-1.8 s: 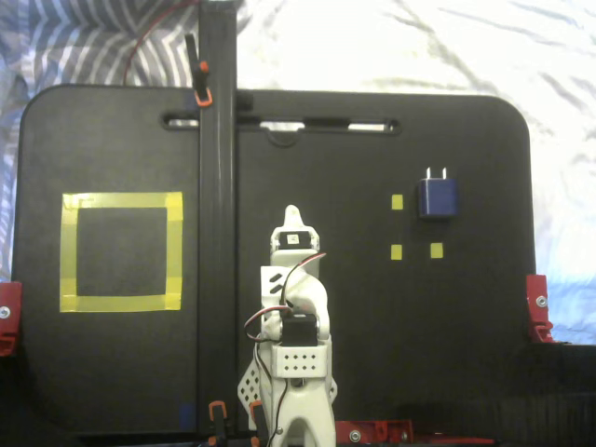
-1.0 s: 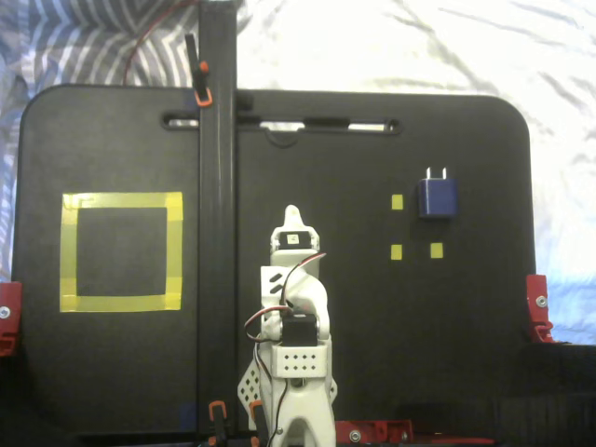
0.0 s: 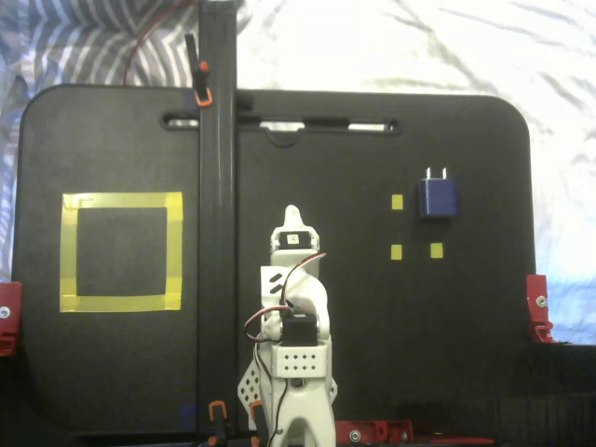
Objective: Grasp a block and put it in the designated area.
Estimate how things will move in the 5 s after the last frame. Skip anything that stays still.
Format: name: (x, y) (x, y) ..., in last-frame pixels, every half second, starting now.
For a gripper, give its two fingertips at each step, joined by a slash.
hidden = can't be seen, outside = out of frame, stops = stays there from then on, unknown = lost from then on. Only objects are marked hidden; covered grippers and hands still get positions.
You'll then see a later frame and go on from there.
white robot gripper: (292, 207)/(292, 210) (299, 197)/(300, 200) (306, 187)/(307, 191) (314, 178)/(315, 182) (340, 155)/(343, 159) (366, 151)/(370, 154) (395, 172)/(401, 175) (425, 189)/(432, 191) (447, 197)/(453, 199) (416, 189)/(453, 199) (406, 194)/(457, 203)

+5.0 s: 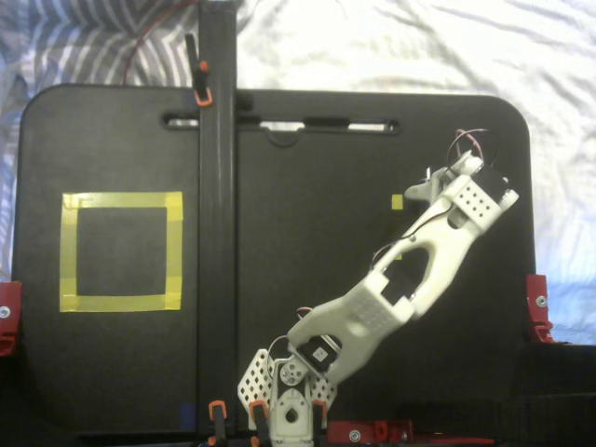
white robot gripper: (406, 194)/(457, 203) (415, 195)/(459, 202) (421, 195)/(459, 199) (404, 184)/(443, 189) (355, 167)/(395, 169) (283, 169)/(323, 165) (177, 202)/(213, 186) (137, 228)/(174, 212) (119, 248)/(156, 235) (118, 250)/(156, 239) (112, 256)/(154, 243)

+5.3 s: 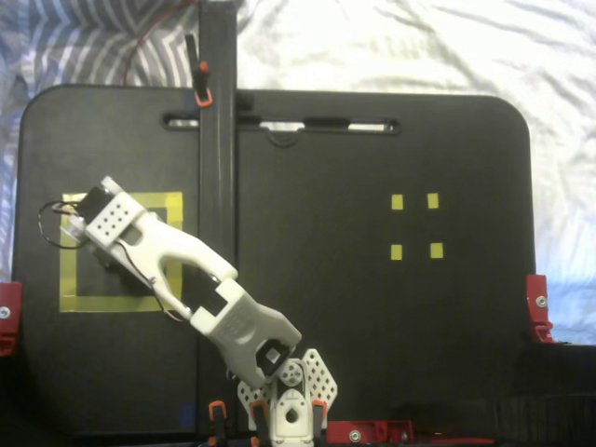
white robot gripper: (105, 264)/(153, 247) (104, 259)/(150, 242) (120, 243)/(160, 226) (144, 216)/(174, 198) (237, 129)/(256, 125) (339, 83)/(348, 85) (331, 81)/(340, 83) (305, 128)/(308, 130) (291, 168)/(292, 171) (286, 194)/(287, 197) (286, 206)/(287, 210)

